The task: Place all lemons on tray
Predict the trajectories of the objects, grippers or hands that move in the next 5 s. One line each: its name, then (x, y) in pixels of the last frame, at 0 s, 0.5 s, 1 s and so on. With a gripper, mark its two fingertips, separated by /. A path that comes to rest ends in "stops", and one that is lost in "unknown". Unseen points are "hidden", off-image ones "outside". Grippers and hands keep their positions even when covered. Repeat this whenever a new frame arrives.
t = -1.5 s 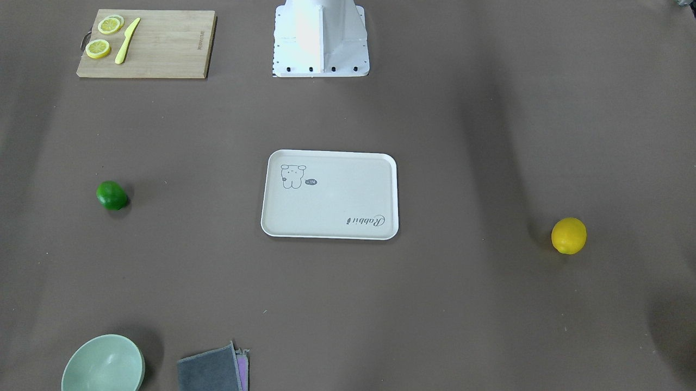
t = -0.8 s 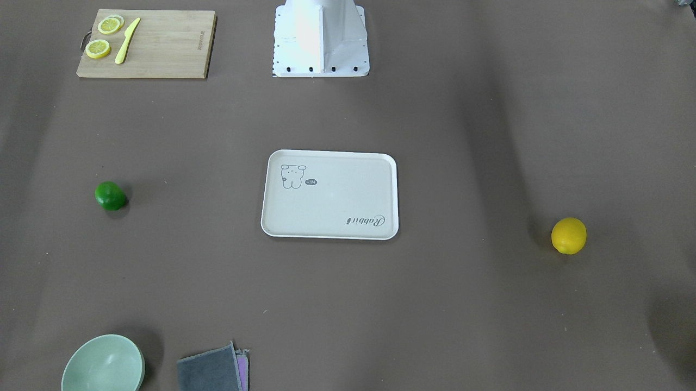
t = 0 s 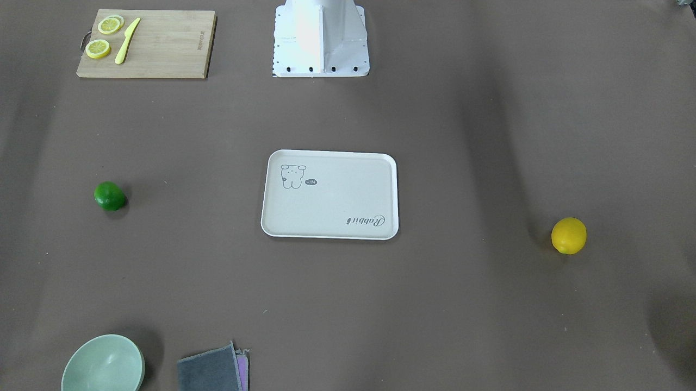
robot's left gripper: outside outside outside outside outside/(660, 167) (622, 226)/(577, 209) (599, 228)/(557, 211) (603, 228)/(561, 210) (607, 229)/(565, 212) (615, 232)/(571, 216) (615, 232)/(572, 217)
robot's right gripper: outside outside outside outside outside outside (34, 217)/outside (48, 216)/(5, 223) (69, 212)/(29, 219) (79, 213)/(39, 220) (82, 213)/(42, 220)

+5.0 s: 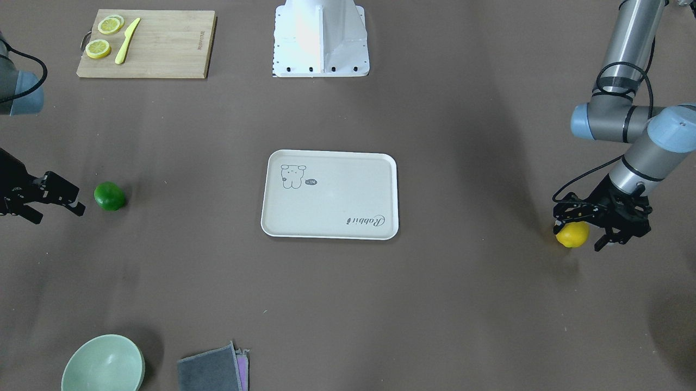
yellow lemon: (572, 230) (583, 229) (595, 227) (582, 225) (547, 223) (512, 220) (459, 214) (415, 208) (387, 200) (369, 196) (364, 197)
green lime: (110, 195) (110, 195) (110, 195) (110, 195) (110, 195) (110, 196) (111, 196) (131, 197) (184, 197) (228, 196) (259, 193)
robot's left gripper: (615, 232)/(573, 217) (611, 228)/(575, 215) (620, 220)/(588, 208) (634, 222)/(599, 211) (624, 228)/(588, 216) (532, 216)/(500, 207) (459, 211)/(429, 203) (429, 206)/(399, 200) (402, 201)/(373, 196) (378, 194)/(350, 190) (390, 197)/(351, 190)
robot's right gripper: (82, 213)/(42, 220) (82, 213)/(42, 221) (100, 212)/(59, 220) (122, 205)/(83, 218) (130, 195)/(92, 211) (132, 193)/(95, 208) (131, 197)/(96, 211) (136, 201)/(115, 211) (187, 202)/(166, 212) (255, 199)/(234, 207) (295, 193)/(274, 201)

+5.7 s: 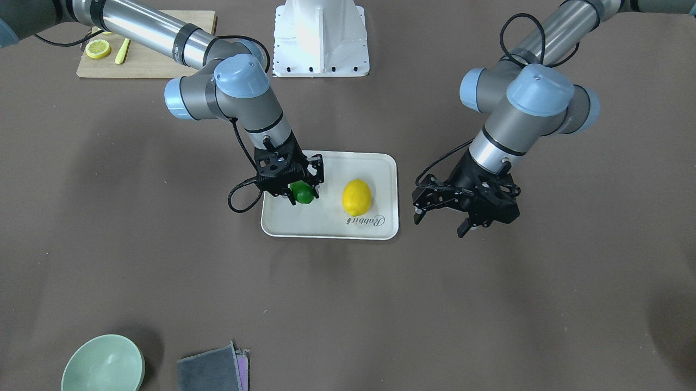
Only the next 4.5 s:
robot's left gripper: (463, 222)/(419, 210) (507, 232)/(461, 221) (577, 240)/(527, 228) (676, 233)/(619, 222) outside/(684, 199) outside outside outside stops
robot's right gripper: (317, 198)/(296, 204) (310, 203)/(278, 212) (244, 204)/(201, 217) (83, 211)/(35, 229) outside outside outside outside outside outside

